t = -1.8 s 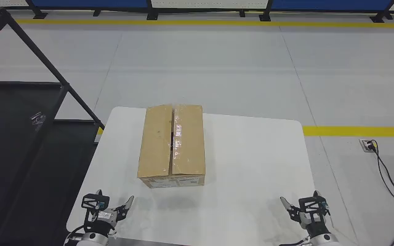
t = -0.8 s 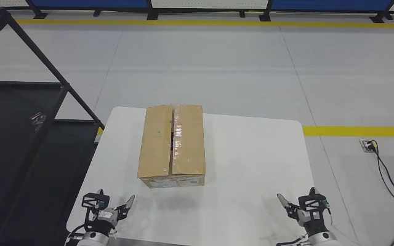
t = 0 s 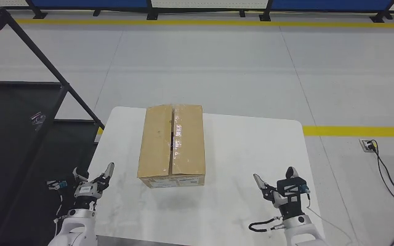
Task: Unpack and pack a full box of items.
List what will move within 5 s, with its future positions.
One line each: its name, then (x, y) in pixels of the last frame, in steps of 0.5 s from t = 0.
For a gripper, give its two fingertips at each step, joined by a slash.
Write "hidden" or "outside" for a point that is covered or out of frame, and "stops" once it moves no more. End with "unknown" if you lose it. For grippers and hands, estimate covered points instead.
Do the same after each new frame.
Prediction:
brown cardboard box: (172, 148) (172, 148) (174, 148) (179, 147) (183, 146) (185, 145) (189, 142) (191, 142) stops
strip of clear packing tape: (173, 106) (173, 106) (173, 106) (169, 107) (167, 107) (166, 107) (164, 109) stops
robot's left gripper: (77, 169)/(113, 164) (89, 164)/(127, 161) (104, 165)/(140, 165) (119, 164)/(154, 167) (128, 162)/(163, 167) (137, 161)/(172, 170) (154, 160)/(187, 174) (169, 160)/(200, 179) (141, 153)/(176, 166) (104, 152)/(143, 156) (100, 140)/(136, 136)
robot's right gripper: (252, 176)/(291, 168) (248, 179)/(287, 169) (246, 179)/(285, 169) (250, 178)/(290, 168) (255, 179)/(295, 169) (249, 180)/(289, 167) (243, 183)/(281, 166) (243, 182)/(282, 165) (242, 183)/(280, 165) (232, 188)/(268, 164) (219, 181)/(246, 161)

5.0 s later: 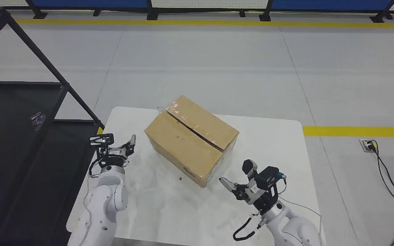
brown cardboard box: (192, 141) (192, 141) (192, 141) (193, 141) (197, 141) (199, 143) (199, 143) (199, 143) (203, 144) (207, 145) (209, 145)
strip of clear packing tape: (161, 110) (161, 110) (161, 110) (161, 110) (160, 112) (159, 114) (159, 114) (159, 114) (158, 118) (157, 122) (155, 124)
robot's left gripper: (100, 140)/(136, 136) (97, 135)/(131, 125) (103, 121)/(137, 117) (119, 118)/(151, 120) (125, 121)/(157, 127) (128, 129)/(158, 137) (117, 126)/(150, 130) (124, 132)/(155, 140) (132, 134)/(162, 146) (140, 137)/(169, 153) (136, 136)/(165, 152)
robot's right gripper: (219, 181)/(246, 161) (218, 183)/(244, 162) (218, 178)/(243, 159) (223, 186)/(244, 164) (222, 189)/(242, 167) (232, 174)/(250, 162) (232, 174)/(250, 162) (232, 175)/(250, 163) (232, 174)/(250, 162) stops

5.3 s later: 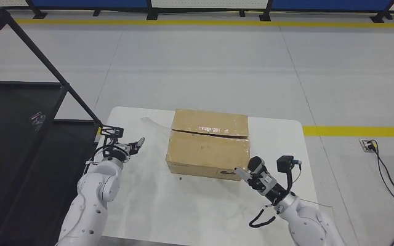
strip of clear packing tape: (155, 124) (155, 124) (155, 124) (153, 124) (147, 126) (147, 132) (148, 135) (150, 137) (151, 139) (153, 138) (154, 137)
robot's left gripper: (112, 134)/(145, 138) (116, 134)/(148, 141) (133, 125)/(163, 137) (131, 115)/(162, 125) (119, 120)/(153, 125) (105, 129)/(140, 132) (93, 140)/(130, 140) (104, 138)/(138, 144) (102, 134)/(136, 144) (119, 125)/(148, 141) (115, 118)/(147, 131)
robot's right gripper: (235, 170)/(252, 159) (236, 172)/(253, 161) (243, 175)/(261, 165) (245, 175)/(263, 166) (243, 173)/(261, 163) (241, 171)/(259, 161) (238, 169)/(257, 159) (239, 167)/(257, 157) (238, 167)/(256, 157) (241, 170)/(259, 161) (240, 172)/(259, 163)

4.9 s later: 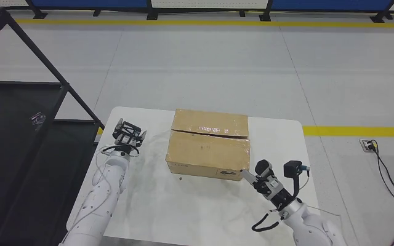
strip of clear packing tape: (154, 137) (155, 137) (155, 136) (155, 136) (155, 135) (153, 132) (149, 129) (148, 132) (148, 135) (151, 137) (152, 139)
robot's left gripper: (116, 118)/(147, 132) (120, 126)/(148, 146) (130, 120)/(156, 139) (132, 120)/(158, 140) (139, 120)/(163, 142) (132, 117)/(159, 132) (114, 117)/(147, 122) (98, 127)/(132, 126) (97, 130)/(131, 127) (78, 145)/(112, 135) (73, 150)/(107, 137)
robot's right gripper: (240, 172)/(259, 162) (239, 171)/(258, 162) (242, 171)/(261, 162) (244, 171)/(263, 162) (244, 171)/(263, 163) (245, 172)/(264, 164) (242, 170)/(261, 161) (240, 168)/(260, 159) (238, 167)/(257, 157) (235, 166)/(254, 155) (234, 165)/(253, 154)

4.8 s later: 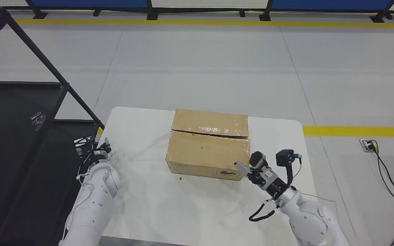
strip of clear packing tape: (152, 139) (152, 139) (153, 139) (153, 138) (150, 135) (147, 131) (147, 130) (149, 132) stops
robot's left gripper: (74, 150)/(108, 138) (91, 140)/(125, 138) (125, 128)/(150, 148) (136, 125)/(159, 146) (122, 117)/(152, 127) (98, 126)/(131, 125) (87, 136)/(119, 127) (97, 128)/(129, 125) (110, 132)/(139, 144) (108, 135)/(140, 148) (108, 131)/(141, 142)
robot's right gripper: (234, 165)/(253, 154) (234, 166)/(252, 155) (236, 169)/(254, 158) (237, 166)/(256, 157) (238, 166)/(256, 157) (235, 164)/(254, 155) (232, 164)/(252, 154) (236, 163)/(255, 153) (241, 152)/(259, 149) (239, 139)/(248, 139) (246, 156)/(240, 147)

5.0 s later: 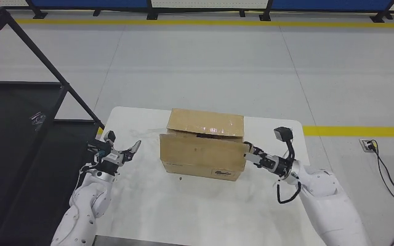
brown cardboard box: (204, 145) (202, 154) (202, 155) (203, 154) (203, 154) (203, 154) (203, 153) (203, 148) (204, 144) (204, 143) (202, 147)
robot's left gripper: (108, 131)/(141, 142) (120, 133)/(150, 153) (137, 140)/(163, 166) stops
robot's right gripper: (246, 156)/(240, 147) (235, 196)/(232, 172) (230, 195)/(235, 174) (230, 194)/(234, 172) (224, 146)/(223, 153) (224, 135)/(221, 150) (223, 113)/(223, 137) (236, 83)/(230, 106) (232, 70)/(233, 94) (231, 73)/(234, 97) (235, 77)/(238, 102)

